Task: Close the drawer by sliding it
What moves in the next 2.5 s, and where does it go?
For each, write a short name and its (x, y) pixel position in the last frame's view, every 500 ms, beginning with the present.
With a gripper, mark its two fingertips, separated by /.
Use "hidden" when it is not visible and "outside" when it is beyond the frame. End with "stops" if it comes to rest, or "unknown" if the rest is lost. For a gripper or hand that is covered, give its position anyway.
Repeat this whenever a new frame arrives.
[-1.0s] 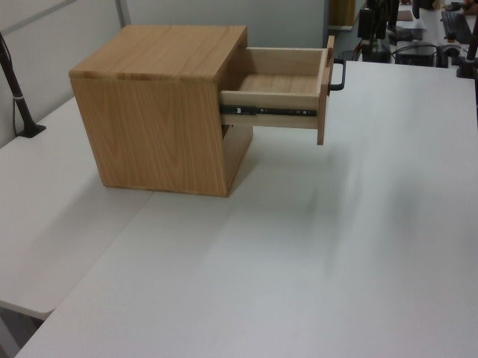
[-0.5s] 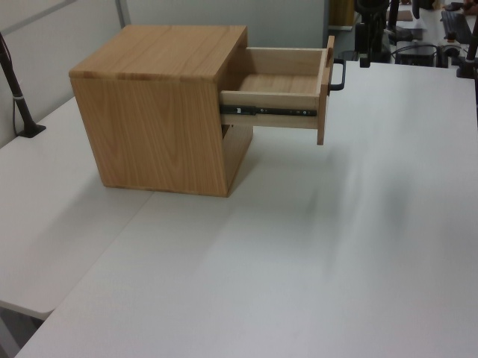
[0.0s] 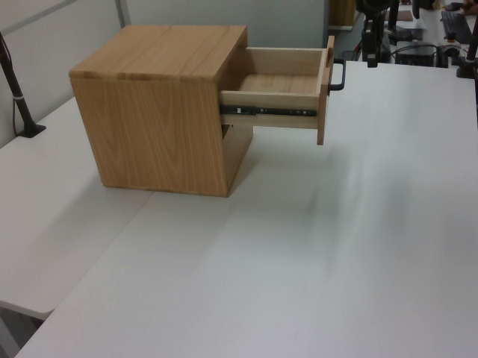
wooden drawer with black handle: (278, 89) (277, 89) (239, 87) (207, 86) (191, 85) (188, 85)
gripper: (376, 61)/(372, 68) (355, 87)/(355, 88) (306, 94)/(306, 94) (272, 83)/(272, 83) (247, 90)/(247, 90) (286, 68)/(281, 72)

